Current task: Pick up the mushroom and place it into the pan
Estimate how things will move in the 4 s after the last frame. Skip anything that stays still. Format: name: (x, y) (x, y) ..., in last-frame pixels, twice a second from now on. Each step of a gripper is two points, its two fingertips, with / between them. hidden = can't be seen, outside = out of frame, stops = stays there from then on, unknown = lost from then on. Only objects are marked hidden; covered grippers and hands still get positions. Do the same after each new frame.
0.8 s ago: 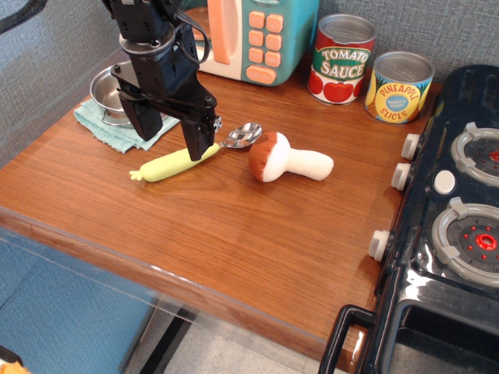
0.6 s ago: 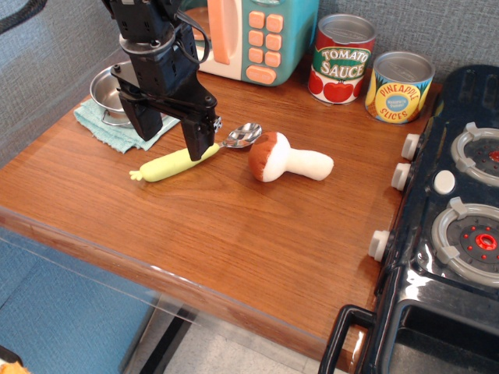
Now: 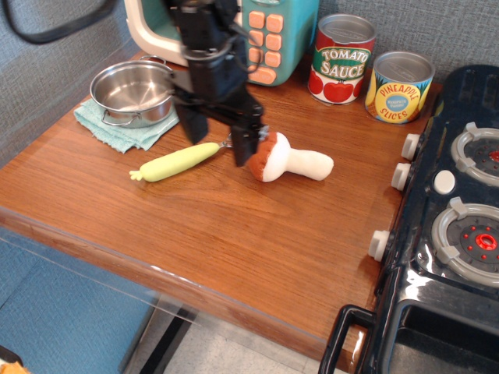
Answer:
plush mushroom with brown cap: (288, 159) (287, 158) (277, 150) (268, 143) (221, 108) (169, 78) (130, 72) (132, 85) (133, 93)
black robot gripper: (196, 142)/(242, 164) (245, 127)/(288, 149) (242, 124)/(276, 142) (239, 120)/(264, 135) (194, 88)/(213, 99) (143, 62)/(162, 71) (104, 57)/(124, 65) (100, 43)/(137, 57) (103, 36)/(150, 55)

